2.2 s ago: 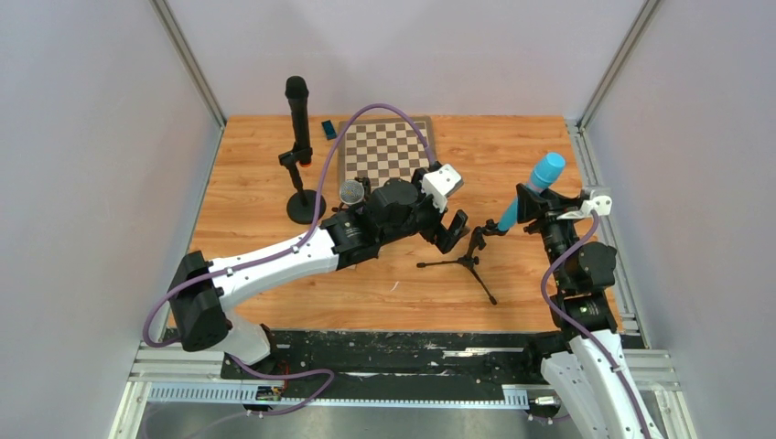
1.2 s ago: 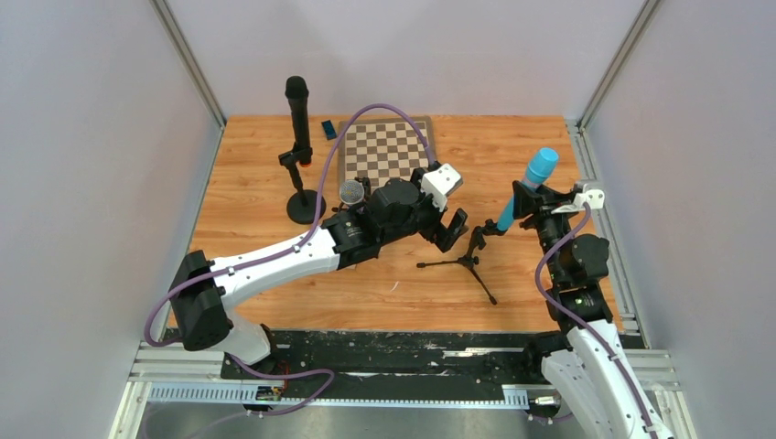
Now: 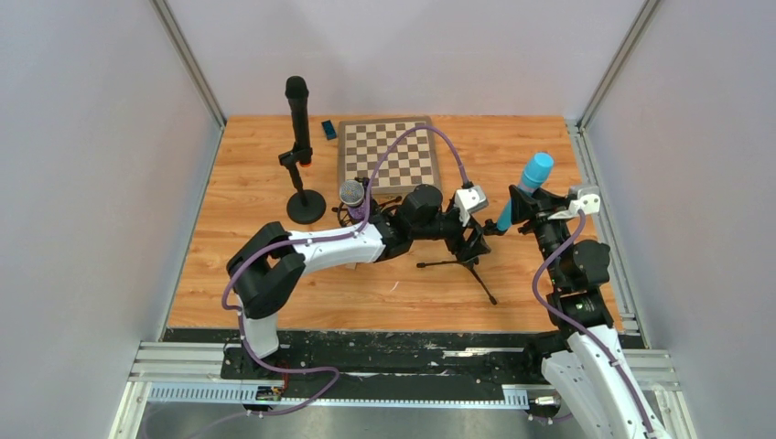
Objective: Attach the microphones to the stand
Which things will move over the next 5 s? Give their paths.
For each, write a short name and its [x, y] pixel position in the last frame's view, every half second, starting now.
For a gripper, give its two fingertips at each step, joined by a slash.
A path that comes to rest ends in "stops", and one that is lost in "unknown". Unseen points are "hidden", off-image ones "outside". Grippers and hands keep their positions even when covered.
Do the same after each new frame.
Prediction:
robot's left gripper: [480, 227]/[491, 251] [489, 231]/[496, 245] [490, 231]/[496, 244] [489, 231]/[495, 244] [489, 231]/[495, 243] [489, 230]/[495, 243] [489, 230]/[495, 243] [488, 230]/[495, 243] [487, 229]/[494, 245] [474, 226]/[489, 256] [465, 221]/[478, 251]
robot's right gripper: [512, 186]/[524, 184] [512, 188]/[524, 186] [512, 190]/[524, 188] [511, 193]/[522, 191] [511, 193]/[522, 191] [511, 194]/[523, 192] [512, 194]/[524, 193] [510, 194]/[524, 193] [486, 221]/[519, 219] [482, 229]/[515, 226] [485, 228]/[517, 228]

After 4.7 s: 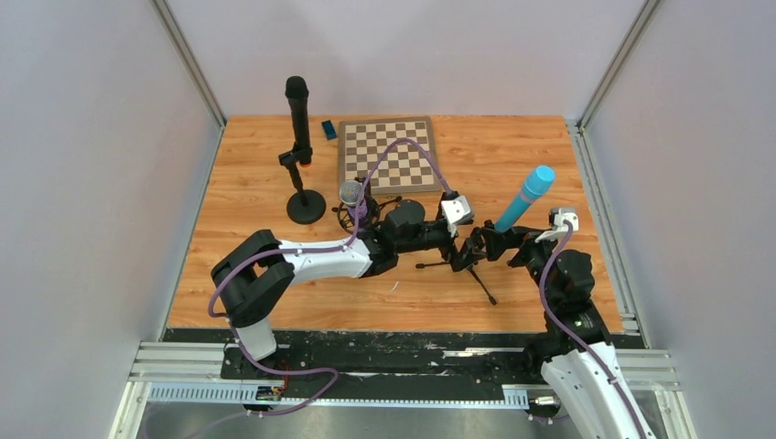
blue microphone: [525, 199] [525, 199] [525, 199] [525, 199] [524, 198] [517, 198] [513, 198] [512, 197] [508, 195] [503, 194] [503, 190]
black tripod stand with clip: [469, 258] [469, 258] [469, 258] [469, 258] [468, 257] [462, 256] [460, 256] [458, 256] [456, 255] stops
purple glitter microphone: [355, 203] [344, 200] [337, 198] stops
robot's left gripper: [473, 222]/[487, 253] [465, 220]/[478, 250] [474, 218]/[486, 248] [482, 221]/[493, 247] [484, 227]/[489, 240] [476, 227]/[482, 240] [474, 227]/[479, 240] [474, 227]/[479, 241] [473, 227]/[478, 240] stops
robot's right gripper: [483, 230]/[516, 228] [485, 233]/[517, 234] [489, 240]/[518, 243] [485, 247]/[508, 254] [481, 254]/[498, 261] [476, 264]/[489, 270] [463, 263]/[476, 268] [463, 272]/[472, 275] [457, 274]/[459, 274] [453, 273]/[454, 274] [451, 273]/[452, 274]

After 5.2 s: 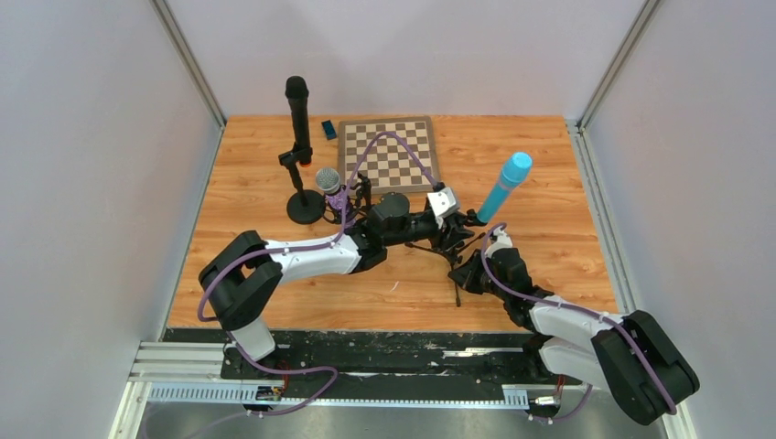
blue microphone: [504, 187] [510, 176] [519, 172] [524, 169] [528, 169] [526, 172] [521, 175] stops
black tripod stand with clip: [452, 250] [453, 247] [457, 246] [462, 242] stops
robot's left gripper: [469, 220]/[475, 234] [472, 211]/[478, 225] [471, 192]/[484, 227] [459, 190]/[475, 226] [446, 191]/[465, 225] [443, 192]/[463, 224] [442, 198]/[461, 228] [422, 242]/[441, 265] [353, 257]/[379, 264] [290, 247]/[320, 243] [253, 229]/[289, 223]
robot's right gripper: [450, 273]/[451, 273] [450, 273]/[451, 273] [453, 272]/[454, 273] [454, 271]/[455, 272] [460, 258]/[463, 259] [453, 249]/[473, 257] [454, 247]/[477, 255] [461, 255]/[486, 263] [473, 258]/[499, 271] [490, 251]/[517, 267] [505, 222]/[537, 233]

